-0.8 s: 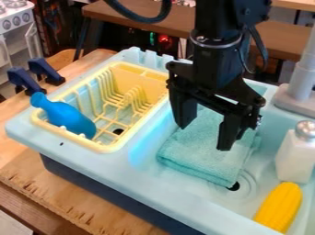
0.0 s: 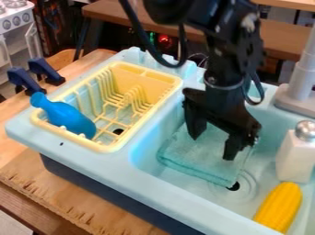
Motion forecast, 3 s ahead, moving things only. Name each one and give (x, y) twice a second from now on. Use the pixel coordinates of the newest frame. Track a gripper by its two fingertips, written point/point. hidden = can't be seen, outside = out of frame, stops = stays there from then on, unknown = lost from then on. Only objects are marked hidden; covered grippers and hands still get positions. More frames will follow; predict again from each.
folded teal cloth: (208, 147) (207, 150) (199, 158) (185, 169) (179, 170) stops
black robot gripper: (197, 137)/(227, 159) (204, 146)/(236, 166) (199, 159)/(234, 179) (173, 180)/(209, 200) (166, 183)/(201, 204) (163, 145)/(202, 163) (161, 122)/(202, 138)

